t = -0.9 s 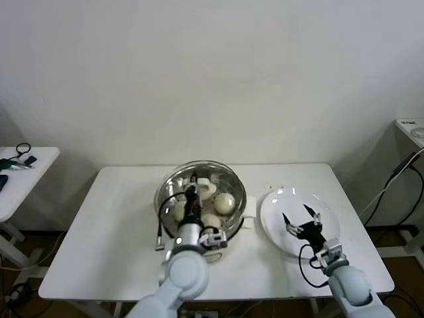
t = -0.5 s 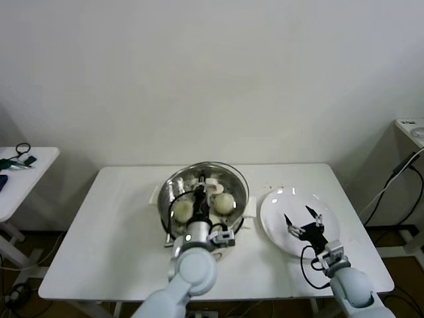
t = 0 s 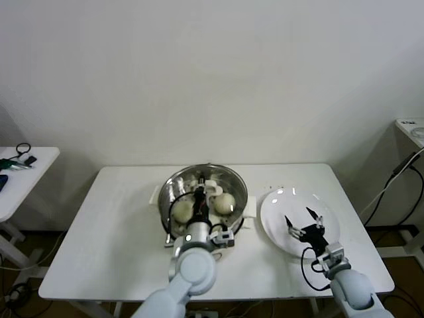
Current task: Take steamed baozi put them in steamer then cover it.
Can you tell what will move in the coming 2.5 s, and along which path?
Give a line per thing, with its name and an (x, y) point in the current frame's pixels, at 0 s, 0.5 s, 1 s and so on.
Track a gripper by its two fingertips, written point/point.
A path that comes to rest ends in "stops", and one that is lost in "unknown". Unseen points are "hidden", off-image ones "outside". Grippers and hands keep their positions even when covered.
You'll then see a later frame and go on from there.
robot's left gripper: (202, 173)/(202, 175) (201, 175)/(201, 176) (199, 176)/(200, 178) (200, 169)/(202, 181) (193, 169)/(198, 188) (169, 172)/(180, 192)

